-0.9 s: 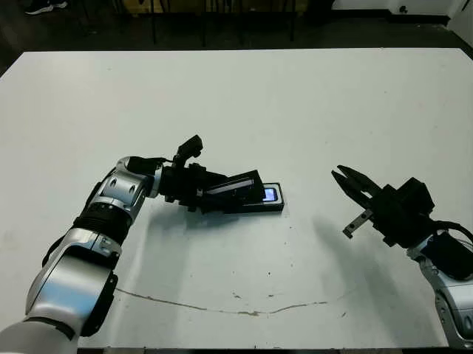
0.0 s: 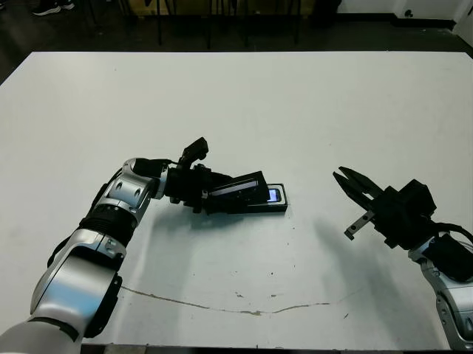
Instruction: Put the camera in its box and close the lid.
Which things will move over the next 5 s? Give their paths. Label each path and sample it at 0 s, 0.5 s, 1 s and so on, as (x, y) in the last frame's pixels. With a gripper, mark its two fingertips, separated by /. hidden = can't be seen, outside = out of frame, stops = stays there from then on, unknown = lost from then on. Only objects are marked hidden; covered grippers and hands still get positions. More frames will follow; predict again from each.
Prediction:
black box lid: (238, 192) (241, 192) (256, 195) (260, 196) (262, 197) (258, 198) stops
left gripper: (241, 181)/(247, 203) (243, 181)/(248, 204) (258, 183)/(262, 213) (262, 184)/(266, 216) (264, 185)/(267, 217) (270, 181)/(268, 221) (270, 179)/(268, 226) (241, 155)/(254, 192) (212, 131)/(240, 159) (197, 119)/(233, 138) (235, 153)/(255, 163)
right gripper: (333, 173)/(339, 167) (333, 173)/(339, 167) (337, 170)/(344, 164) (339, 168)/(346, 162) (340, 165)/(347, 160) (339, 166)/(346, 161) (340, 167)/(346, 162) (339, 166)/(345, 161) stops

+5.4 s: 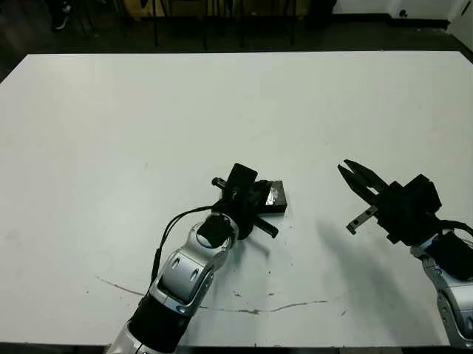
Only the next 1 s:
left gripper: (266, 181)/(272, 183) (251, 181)/(258, 184) (164, 120)/(170, 122)

